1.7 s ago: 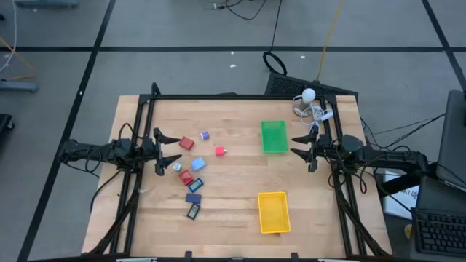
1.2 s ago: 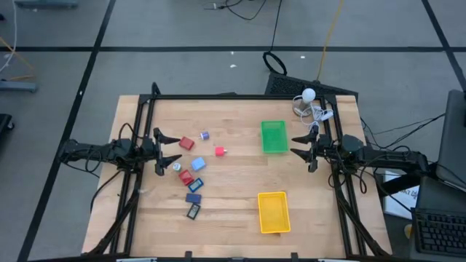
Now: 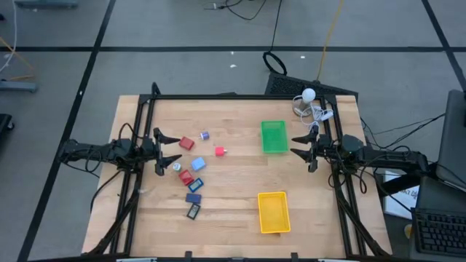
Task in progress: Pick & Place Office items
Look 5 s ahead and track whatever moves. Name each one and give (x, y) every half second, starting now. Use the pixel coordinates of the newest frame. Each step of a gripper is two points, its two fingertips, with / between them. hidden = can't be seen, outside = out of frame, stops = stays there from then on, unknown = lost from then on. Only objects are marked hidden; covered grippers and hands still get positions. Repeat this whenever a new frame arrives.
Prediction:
red rectangular stamp: (186, 143) (186, 143) (186, 143) (186, 143) (186, 143) (186, 143) (188, 143) (193, 142) (195, 145) (196, 146) (198, 143)
robot's left gripper: (181, 140)/(182, 155) (178, 134)/(180, 148) (172, 123)/(177, 134) (175, 129)/(183, 136) (178, 139)/(188, 145) (179, 137)/(188, 142) (178, 138)/(190, 144) (184, 137)/(195, 146) (194, 134)/(199, 148) (197, 137)/(196, 152) (197, 135)/(200, 148)

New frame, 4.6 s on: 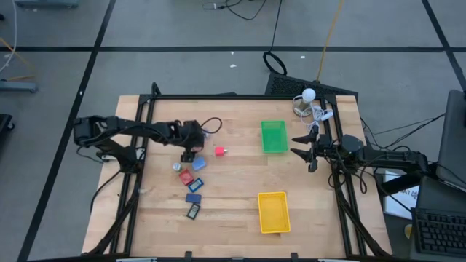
red rectangular stamp: (196, 146) (198, 142) (198, 142) (199, 142) (207, 144) (223, 145) (232, 145) (241, 148) (240, 149) (240, 151) (244, 148)
robot's left gripper: (197, 137)/(196, 151) (197, 134)/(200, 148) (198, 137)/(200, 147) (198, 139)/(199, 143) (212, 139)/(212, 144) (226, 145)/(227, 150) (236, 144)/(236, 149) (243, 146)/(243, 152) (241, 148)/(241, 154) stops
robot's right gripper: (290, 151)/(291, 142) (290, 151)/(291, 142) (290, 151)/(291, 142) (290, 151)/(291, 142) (290, 150)/(291, 142) (295, 144)/(295, 136) (291, 137)/(292, 130) (268, 142)/(270, 134) (242, 148)/(244, 139) (238, 153)/(241, 142) (239, 155)/(239, 150)

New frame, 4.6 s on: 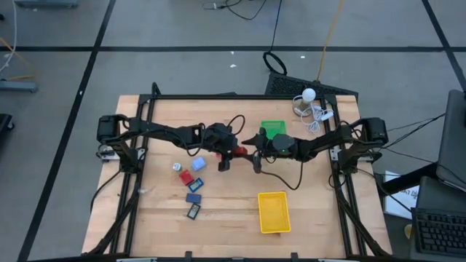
red rectangular stamp: (240, 151) (245, 147) (251, 142) (260, 138) (272, 134) stops
small purple stamp: hidden hidden hidden hidden (205, 132) (205, 132) (205, 132) (206, 134) (206, 135) (206, 137) (213, 142)
robot's left gripper: (241, 149)/(241, 155) (241, 150)/(241, 158) (232, 141)/(231, 152) (215, 132)/(215, 140) (211, 127)/(213, 133) (211, 127)/(213, 135) (208, 125)/(211, 133) (200, 125)/(206, 134) (205, 127)/(207, 140) (207, 132)/(208, 143) (207, 136)/(208, 141)
robot's right gripper: (238, 153)/(240, 143) (239, 155)/(239, 150) (245, 147)/(246, 142) (263, 135)/(265, 130) (270, 136)/(272, 131) (266, 138)/(270, 128) (262, 135)/(267, 123) (260, 141)/(262, 128) (260, 147)/(260, 134) (259, 147)/(259, 135) (250, 150)/(251, 138)

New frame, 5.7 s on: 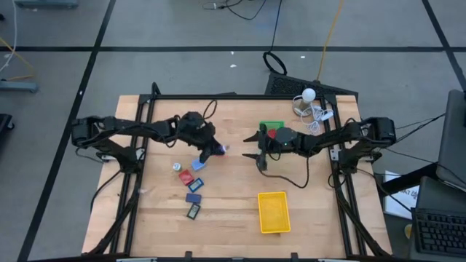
small purple stamp: (222, 149) (225, 154) (226, 159) (227, 161) (234, 158) (256, 143) hidden hidden hidden hidden hidden
robot's left gripper: (224, 149)/(224, 153) (227, 154)/(227, 158) (227, 159)/(227, 163) (227, 159)/(226, 163) (225, 134)/(224, 143) (223, 116)/(225, 126) (223, 115)/(225, 126) (223, 116)/(225, 125) (223, 116)/(225, 125) (223, 116)/(225, 125) (222, 130)/(224, 138)
robot's right gripper: (241, 153)/(242, 141) (231, 162)/(231, 147) (225, 164)/(224, 151) (225, 164)/(224, 158) (232, 162)/(231, 155) (256, 139)/(258, 133) (268, 141)/(270, 136) (267, 147)/(269, 142) (263, 149)/(267, 139) (263, 135)/(267, 126) (268, 142)/(270, 132)

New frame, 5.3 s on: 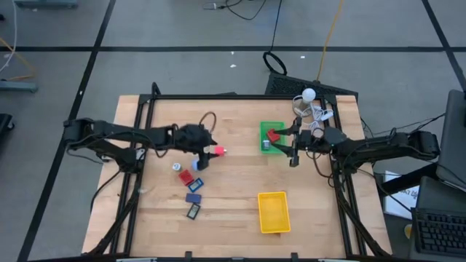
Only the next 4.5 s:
pink ink bottle: (220, 151) (220, 151) (221, 152) (222, 150) (234, 154) (238, 158) (238, 162) (240, 162) stops
robot's left gripper: (217, 144)/(219, 155) (217, 143)/(220, 154) (221, 148)/(222, 159) (222, 147)/(223, 154) (239, 152)/(238, 158) (241, 161)/(239, 165) (240, 160)/(239, 164) (240, 160)/(239, 164) (243, 164)/(242, 168) (243, 164)/(242, 168)
robot's right gripper: (272, 142)/(274, 131) (271, 143)/(273, 131) (270, 143)/(272, 132) (267, 142)/(269, 132) (264, 144)/(266, 134) (242, 158)/(242, 145) (240, 168)/(239, 155) (240, 169)/(239, 156) (240, 167)/(239, 155) (239, 167)/(239, 159)

